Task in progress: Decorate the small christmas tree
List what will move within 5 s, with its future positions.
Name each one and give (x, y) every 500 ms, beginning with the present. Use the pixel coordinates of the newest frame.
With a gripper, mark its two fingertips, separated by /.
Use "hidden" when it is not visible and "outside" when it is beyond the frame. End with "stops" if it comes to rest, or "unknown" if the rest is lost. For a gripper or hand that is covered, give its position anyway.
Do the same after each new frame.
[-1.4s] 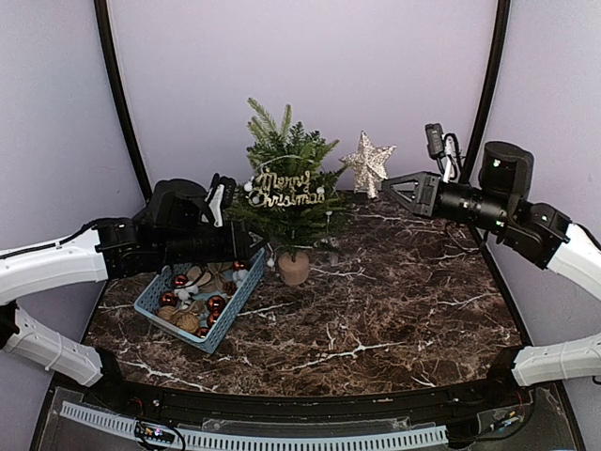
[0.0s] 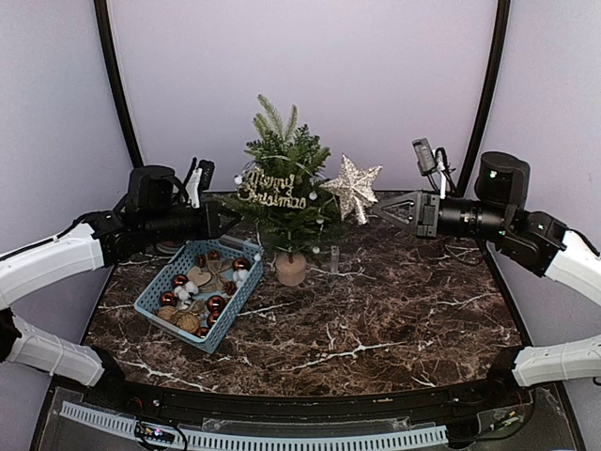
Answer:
gold glitter star: (352, 188) (348, 177) (344, 166) (339, 160) (332, 165) (325, 169) (320, 173) (321, 174) (322, 176) stops
clear plastic battery box: (334, 259) (331, 268) (328, 276) (326, 281) stops
left gripper: (242, 218)/(240, 215) (240, 211)/(239, 208) (239, 204)/(238, 201) (238, 199)/(237, 196) (238, 199)/(237, 196) (238, 199)/(237, 196) (240, 201)/(239, 199) (245, 208)/(243, 205) (249, 214)/(248, 211) (253, 221)/(252, 218) (258, 227)/(256, 224)
right gripper: (370, 209)/(371, 206) (364, 198)/(365, 195) (358, 187)/(359, 184) (351, 182)/(352, 179) (344, 186)/(345, 183) (336, 189)/(337, 187) (331, 191)/(332, 189) stops

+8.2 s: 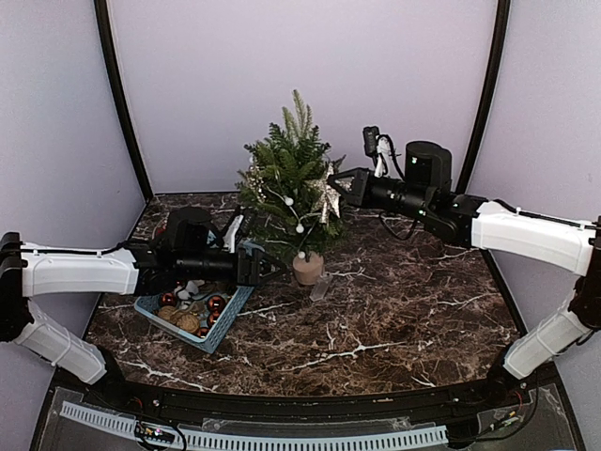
gold glitter star: (328, 191) (340, 198) (350, 205) (343, 200) (335, 197) (335, 198) (337, 199) (335, 201) (335, 202) (326, 206) (315, 207)
small christmas tree: (296, 193) (307, 194) (309, 194) (308, 194) (304, 193) (302, 192) stops
left gripper: (286, 269)/(284, 265) (285, 258)/(284, 255) (285, 255)/(283, 252) (286, 256)/(284, 253) (286, 257)/(284, 255) (284, 257)/(282, 254) (283, 256)/(281, 254) (282, 257)/(280, 255) (274, 254)/(272, 251) (262, 245)/(260, 243) (254, 233)/(253, 230)
right gripper: (327, 180)/(328, 179) (340, 189)/(341, 186) (351, 193)/(352, 191) (345, 186)/(346, 183) (340, 183)/(341, 180) (341, 186)/(342, 183) (337, 192)/(338, 189) (333, 195)/(335, 192) (348, 176)/(350, 173) (367, 173)/(370, 170) (380, 184)/(383, 180)

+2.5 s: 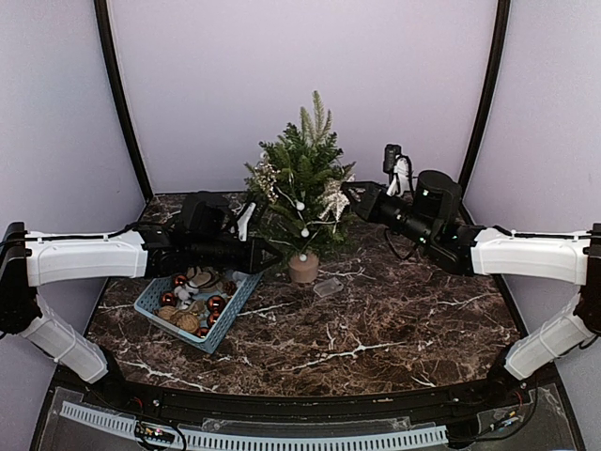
gold glitter star: (335, 198) (337, 199) (335, 201) (335, 202) (325, 206) (314, 207) (306, 206) (301, 205) stops
clear plastic battery box: (328, 288) (328, 287) (328, 287) (328, 287) (320, 289) (313, 289) (307, 287) (296, 286) stops
left gripper: (284, 256)/(282, 254) (283, 256)/(281, 254) (282, 257)/(280, 255) (273, 254)/(272, 251) (261, 245)/(259, 242) (254, 233)/(252, 230) (247, 224)/(244, 221) (236, 218)/(231, 214) (217, 250)/(214, 243) (201, 277)/(202, 268) (204, 280)/(208, 272)
right gripper: (341, 186)/(342, 183) (337, 193)/(338, 190) (332, 195)/(335, 192) (348, 175)/(351, 172) (368, 174)/(371, 170) (380, 184)/(383, 181) (383, 191)/(386, 186) (385, 192)/(388, 187) (390, 199)/(393, 194) (394, 204)/(397, 199) (394, 204)/(397, 200)

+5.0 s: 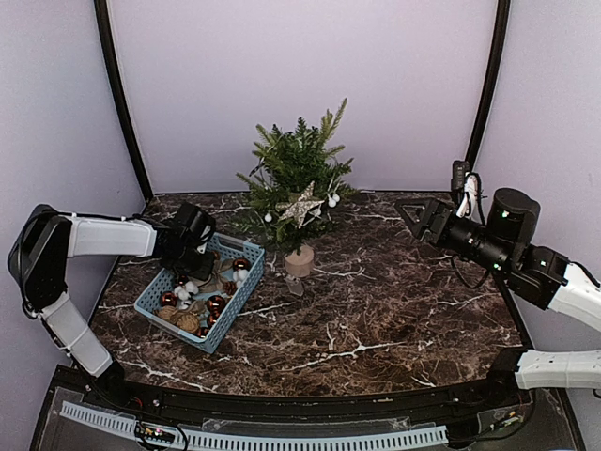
wooden heart ornament: (198, 276) (198, 276) (198, 276) (209, 265) (232, 270) (305, 265) (354, 228) (361, 224) (364, 216) (356, 174) (351, 144)
shiny copper bauble: (179, 282) (179, 282) (179, 282) (184, 278) (190, 276) (195, 276) stops
left gripper: (205, 280)/(208, 272) (205, 280)/(208, 277) (205, 280)/(208, 277) (211, 257)/(211, 254) (232, 243)/(231, 241) (308, 239)/(307, 236) (352, 188)/(351, 185) (364, 184)/(363, 181) (359, 178)/(358, 176) (345, 142)/(344, 139) (342, 117)/(341, 115)
right gripper: (394, 204)/(397, 200) (396, 204)/(398, 199) (402, 204)/(405, 199) (400, 210)/(403, 206) (395, 217)/(397, 212) (379, 226)/(382, 219) (371, 205)/(373, 196) (366, 198)/(368, 191) (366, 185)/(367, 181) (358, 142)/(359, 139) (353, 114)/(354, 111)

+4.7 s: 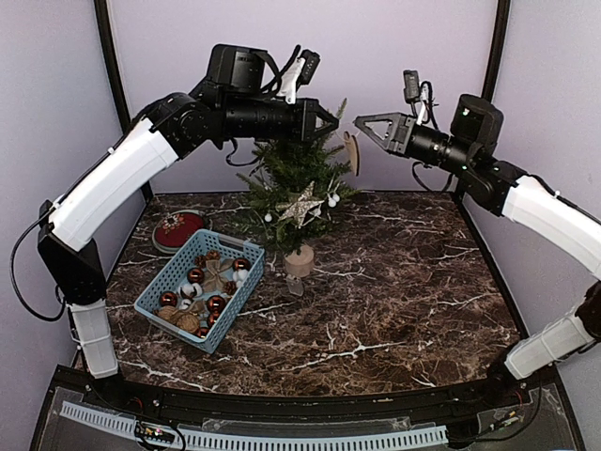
wooden heart ornament: (352, 153) (350, 138) (347, 127) (345, 123) (344, 127) (345, 130) (347, 133) (347, 134) (347, 135) (351, 135) (357, 133)
left gripper: (339, 124)/(338, 121) (343, 113)/(342, 111) (341, 103)/(340, 101) (336, 98)/(335, 96) (337, 104)/(336, 102) (340, 109)/(338, 107) (342, 101)/(339, 101) (333, 90)/(329, 92) (318, 111)/(315, 113) (308, 120)/(304, 122) (301, 122)/(298, 124)
right gripper: (354, 121)/(355, 118) (352, 109)/(353, 106) (348, 97)/(349, 95) (343, 93)/(344, 91) (342, 100)/(343, 98) (343, 103)/(345, 101) (350, 99)/(352, 96) (361, 103)/(364, 100) (347, 127)/(350, 123) (352, 134)/(354, 131) (360, 132)/(361, 130)

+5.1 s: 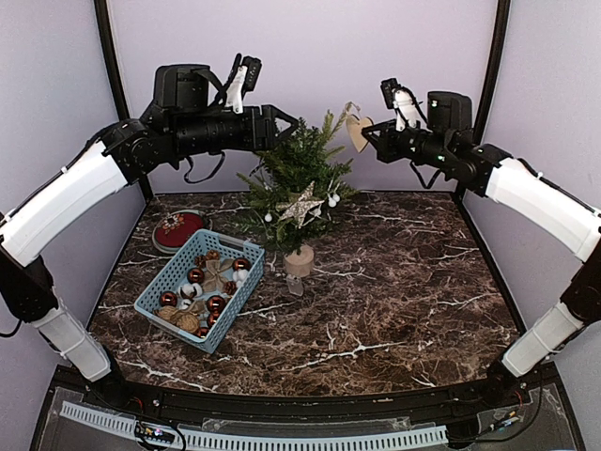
white cotton boll ornament: (190, 291) (190, 291) (190, 291) (190, 291) (190, 291) (191, 292) (192, 292) (193, 286) (192, 270) (213, 243) (233, 229)
left gripper: (300, 122)/(296, 124) (284, 121)/(281, 124) (232, 222)/(229, 218) (197, 274)/(196, 266) (188, 282)/(190, 273) (188, 286)/(191, 277) (188, 291)/(192, 284) (188, 285)/(190, 281) (183, 271)/(185, 266) (203, 246)/(202, 241) (222, 232)/(220, 228)
right gripper: (362, 132)/(362, 129) (361, 143)/(363, 140) (398, 173)/(400, 169) (406, 205)/(408, 201) (402, 218)/(405, 213) (402, 219)/(405, 215) (403, 221)/(406, 216) (406, 220)/(407, 216) (409, 216)/(411, 211) (367, 232)/(369, 227) (315, 245)/(318, 240)

